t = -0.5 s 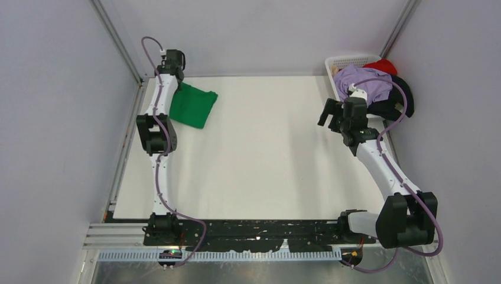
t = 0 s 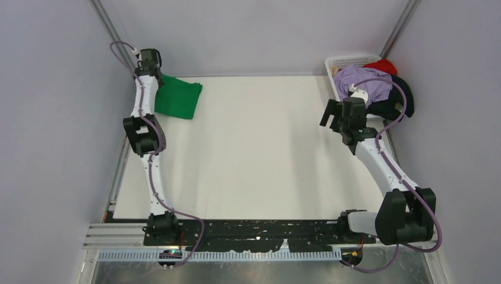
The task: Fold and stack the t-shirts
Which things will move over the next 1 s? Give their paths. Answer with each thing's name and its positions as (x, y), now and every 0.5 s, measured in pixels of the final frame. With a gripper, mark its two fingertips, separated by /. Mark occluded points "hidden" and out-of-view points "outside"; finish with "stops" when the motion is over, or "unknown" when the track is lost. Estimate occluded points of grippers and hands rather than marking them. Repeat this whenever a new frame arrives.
robot's left gripper: (154, 88)/(155, 87) (143, 87)/(163, 81) (164, 106)/(188, 100)
robot's right gripper: (325, 119)/(347, 125) (324, 120)/(346, 126) (318, 130)/(339, 135)

